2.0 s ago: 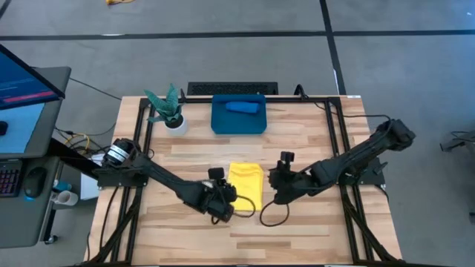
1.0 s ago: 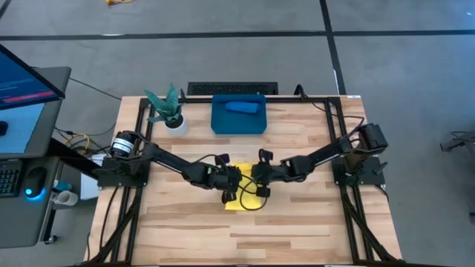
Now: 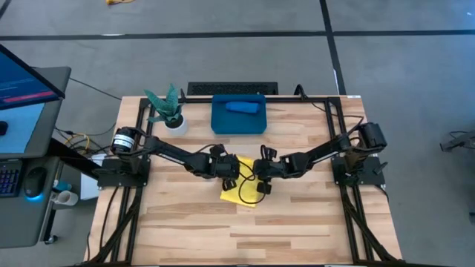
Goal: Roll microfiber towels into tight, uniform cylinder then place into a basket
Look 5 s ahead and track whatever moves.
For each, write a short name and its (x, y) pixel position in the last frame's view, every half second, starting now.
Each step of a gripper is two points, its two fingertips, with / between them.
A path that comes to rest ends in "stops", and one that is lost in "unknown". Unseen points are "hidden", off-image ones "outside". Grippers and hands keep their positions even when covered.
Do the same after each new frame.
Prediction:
yellow microfiber towel: (242, 180) (244, 181) (244, 181) (239, 180) (229, 177) (229, 177) (227, 184) (225, 190) (223, 197) (226, 197) (227, 196)
robot's left gripper: (232, 163)/(233, 167) (234, 176)/(235, 180) (236, 193)/(237, 197) (222, 191)/(222, 195) (220, 183)/(220, 188) (223, 191)/(223, 195) (215, 208)/(213, 212) (221, 202)/(220, 206) (235, 181)/(235, 185) (236, 183)/(236, 187) (242, 184)/(241, 188)
robot's right gripper: (254, 173)/(255, 168) (259, 171)/(260, 166) (269, 170)/(271, 164) stops

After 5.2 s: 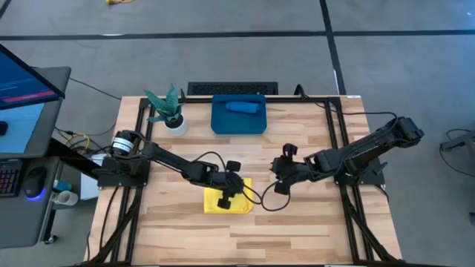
yellow microfiber towel: (228, 196) (228, 196) (228, 196) (228, 195) (231, 190) (236, 185) (240, 179) (241, 179) (241, 179) (240, 176) (239, 173)
robot's left gripper: (243, 186)/(241, 190) (231, 192)/(230, 197) (221, 194)/(221, 199) (221, 196)/(220, 200) (215, 186)/(216, 190) (217, 186)/(217, 191) (225, 186)/(226, 191) (228, 185)/(229, 189) (226, 182)/(227, 187) (221, 177)/(221, 181) (218, 158)/(219, 162)
robot's right gripper: (270, 170)/(271, 164) (252, 174)/(253, 168) (239, 183)/(240, 177) (237, 187)/(237, 183) (245, 179)/(245, 179) (254, 175)/(254, 174) (258, 171)/(258, 171) (262, 169)/(263, 168) stops

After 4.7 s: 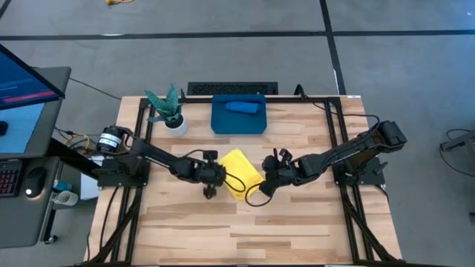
yellow microfiber towel: (240, 174) (238, 172) (236, 170) (236, 174) (236, 179) (235, 184) stops
robot's left gripper: (220, 170)/(220, 174) (223, 166)/(223, 171) (232, 178)/(233, 182) (230, 197)/(229, 200) (231, 198)/(230, 202) (232, 215)/(231, 219) (234, 208)/(232, 219) (226, 208)/(225, 220) (224, 205)/(223, 216) (226, 201)/(225, 211) (226, 199)/(226, 210)
robot's right gripper: (263, 170)/(263, 169) (267, 170)/(268, 169) (269, 171)/(269, 170) (269, 170)/(269, 169) (267, 176)/(268, 175) (266, 194)/(266, 193) (264, 208)/(263, 206) (261, 219)/(259, 214) (252, 217)/(249, 205) (249, 210)/(245, 199) (249, 209)/(246, 197)

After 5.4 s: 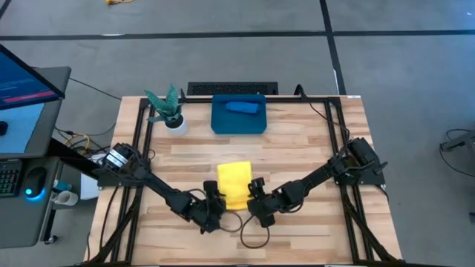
yellow microfiber towel: (235, 186) (237, 189) (239, 195) (237, 198) (237, 202) (236, 202) (235, 200) stops
robot's left gripper: (226, 194)/(227, 205) (227, 201)/(228, 205) (228, 211)/(228, 213) (227, 215)/(226, 219) (227, 218)/(226, 222) (233, 234)/(232, 236) (239, 228)/(238, 229) (240, 217)/(239, 218) (239, 212)/(239, 213) (240, 226)/(240, 228) (238, 219)/(238, 220)
robot's right gripper: (251, 209)/(248, 197) (252, 210)/(251, 204) (250, 212)/(250, 211) (253, 217)/(253, 216) (253, 218)/(253, 218) (251, 217)/(251, 217) (250, 216)/(250, 215) stops

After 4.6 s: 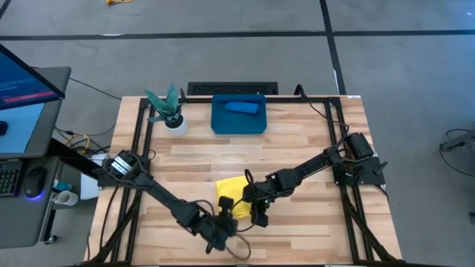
yellow microfiber towel: (235, 198) (235, 196) (235, 194) (235, 192) (235, 192) (235, 191) (235, 191) stops
robot's left gripper: (239, 222)/(239, 224) (239, 218)/(238, 219) (240, 213)/(239, 215) (236, 205)/(236, 206) stops
robot's right gripper: (250, 214)/(250, 214) (250, 213)/(250, 213) (250, 213)/(250, 213) (249, 212)/(249, 211) (248, 210)/(249, 206) (257, 199)/(257, 193) (253, 226)/(250, 220) (246, 217)/(244, 212) (242, 205)/(242, 201) (243, 201)/(243, 197) (243, 200)/(244, 195)

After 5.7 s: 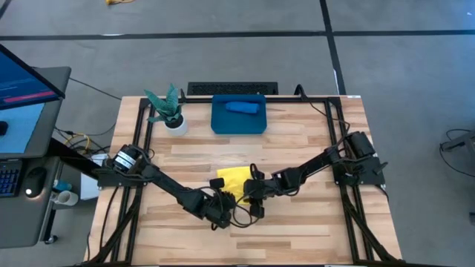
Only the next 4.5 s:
robot's right gripper: (244, 201)/(245, 195) (255, 193)/(255, 185) (261, 211)/(259, 202) (251, 213)/(248, 203) (249, 205)/(246, 195) (249, 201)/(248, 191) stops

